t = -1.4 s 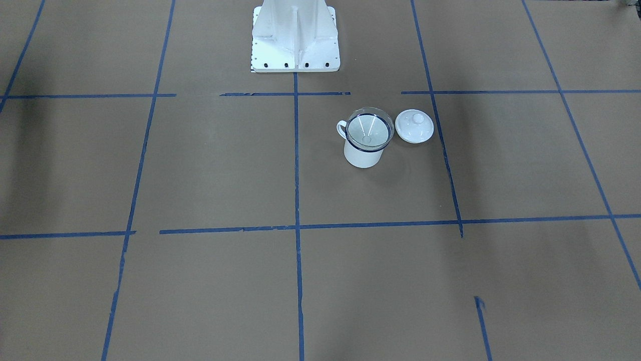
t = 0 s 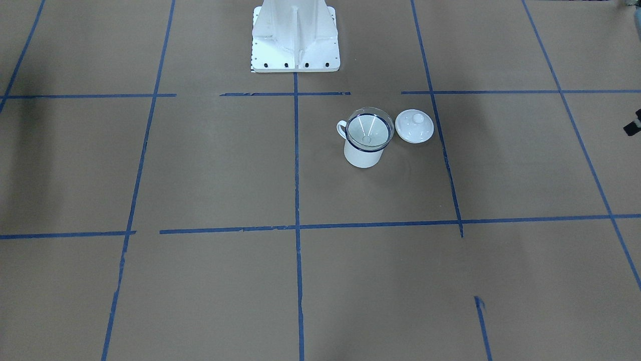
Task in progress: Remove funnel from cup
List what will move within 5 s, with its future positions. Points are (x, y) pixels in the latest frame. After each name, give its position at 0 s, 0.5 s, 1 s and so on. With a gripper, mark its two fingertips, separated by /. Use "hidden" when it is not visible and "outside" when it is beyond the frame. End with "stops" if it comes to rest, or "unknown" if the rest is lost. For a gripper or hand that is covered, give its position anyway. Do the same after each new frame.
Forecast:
robot's left gripper: outside/(629, 132) (559, 137)/(531, 149) (451, 134)/(426, 152) (400, 122)/(375, 143) (378, 121)/(354, 143) (368, 128)/(349, 146) (364, 133)/(352, 144) (362, 134)/(351, 143) (360, 135)/(351, 143) stops

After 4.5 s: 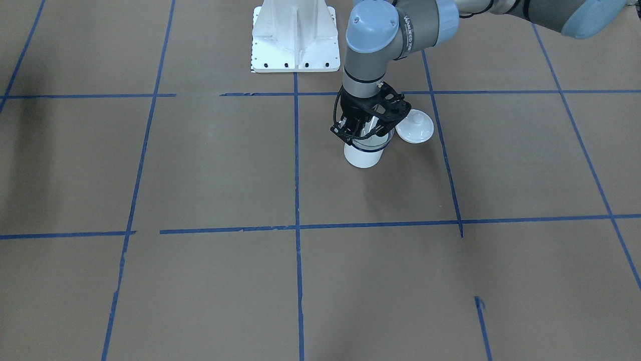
clear funnel: (369, 132) (369, 132) (369, 129) (375, 138) (390, 165) (403, 191) (401, 214) (399, 236) (397, 254) stops
robot's left gripper: (357, 137)/(349, 144) (358, 139)/(352, 144) (355, 141)/(354, 142) (363, 138)/(361, 139) (390, 170)/(389, 171) (405, 242)/(405, 243) (412, 265)/(412, 266) (408, 262)/(408, 263) (398, 251)/(399, 256) (406, 217)/(401, 228) (438, 167)/(419, 180)

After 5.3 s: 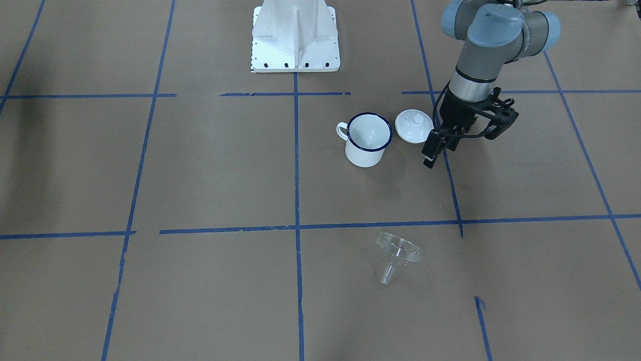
white round lid: (415, 126) (415, 126) (415, 126) (415, 126) (415, 126) (415, 126) (415, 126) (411, 121) (406, 113) (401, 104) (389, 111)
robot's left gripper: (451, 143)/(430, 158) (436, 117)/(415, 133) (430, 112)/(412, 126) (425, 108)/(409, 122) (423, 111)/(409, 123) (427, 116)/(413, 128) (425, 117)/(414, 127) (423, 118)/(414, 125) (427, 97)/(419, 104) (421, 85)/(413, 92) (394, 103)/(386, 112)

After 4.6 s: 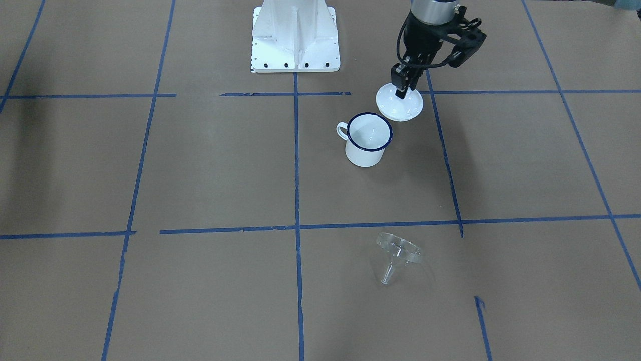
white round lid: (400, 102) (386, 113) (378, 120) (375, 124) (373, 128) stops
robot's left gripper: (410, 90)/(402, 98) (392, 106)/(383, 114) (382, 114)/(373, 123) (379, 117)/(370, 125) (381, 119)/(372, 127) (380, 122)/(371, 130) (386, 114)/(366, 133) (436, 118)/(404, 133) (561, 133)/(520, 142) outside outside

